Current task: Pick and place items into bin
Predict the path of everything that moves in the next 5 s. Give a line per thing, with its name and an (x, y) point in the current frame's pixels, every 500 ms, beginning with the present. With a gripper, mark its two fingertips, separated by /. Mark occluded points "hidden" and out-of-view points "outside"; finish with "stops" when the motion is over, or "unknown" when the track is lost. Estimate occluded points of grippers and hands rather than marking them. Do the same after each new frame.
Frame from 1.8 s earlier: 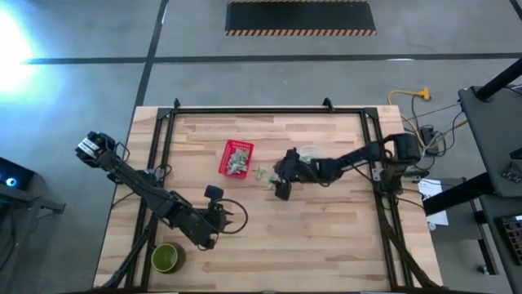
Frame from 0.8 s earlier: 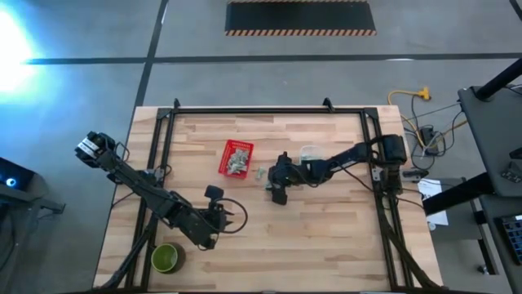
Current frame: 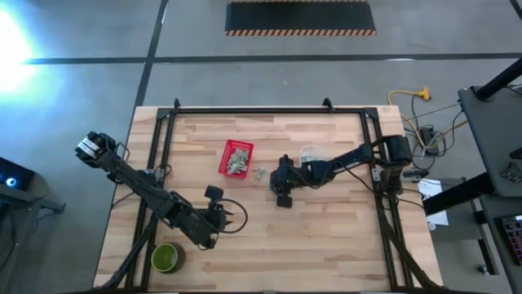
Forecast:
robot's left gripper: (233, 214)/(232, 220) (233, 214)/(232, 220) (233, 214)/(232, 220) (233, 214)/(232, 220) (235, 216)/(234, 221) (235, 216)/(234, 221) (236, 201)/(237, 207) (254, 177)/(255, 183) (262, 168)/(263, 173) (263, 168)/(264, 175) (262, 167)/(263, 177)
robot's right gripper: (272, 187)/(272, 184) (274, 185)/(274, 185) (283, 177)/(283, 177) (303, 171)/(304, 170) (307, 170)/(307, 170) (311, 167)/(311, 166) (306, 166)/(311, 158) (300, 164)/(304, 154) (305, 166)/(309, 156) stops

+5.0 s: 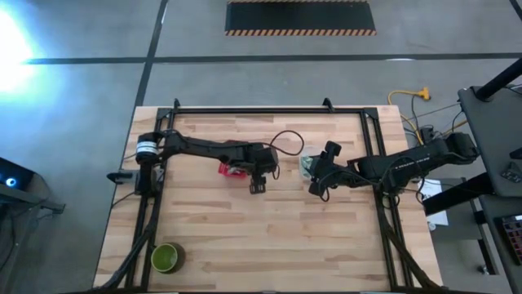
robot's left gripper: (262, 167)/(263, 177) (262, 169)/(262, 179) (261, 166)/(261, 176) (258, 166)/(258, 176) (258, 169)/(258, 179) (258, 172)/(258, 178) (261, 171)/(261, 171) (263, 164)/(263, 164) (242, 157)/(242, 157) (234, 156)/(235, 160) (236, 149)/(237, 156)

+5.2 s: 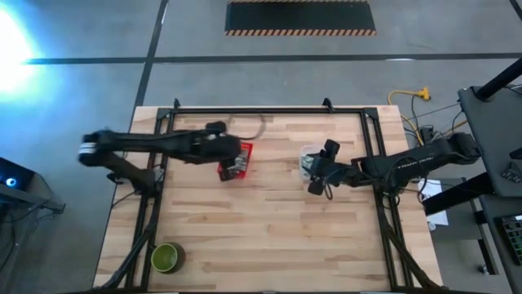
robot's left gripper: (235, 146)/(236, 153) (214, 149)/(215, 157) (204, 158)/(205, 166) (203, 163)/(204, 170) (205, 168)/(205, 176) (205, 168)/(205, 176) (205, 162)/(207, 169) (207, 164)/(208, 171) (208, 165)/(209, 172) stops
robot's right gripper: (303, 166)/(307, 156) (312, 172)/(315, 162) (329, 186)/(329, 174) (337, 200)/(334, 188) (333, 192)/(330, 181) (329, 180)/(328, 169) (329, 173)/(329, 163) (327, 177)/(327, 167) stops

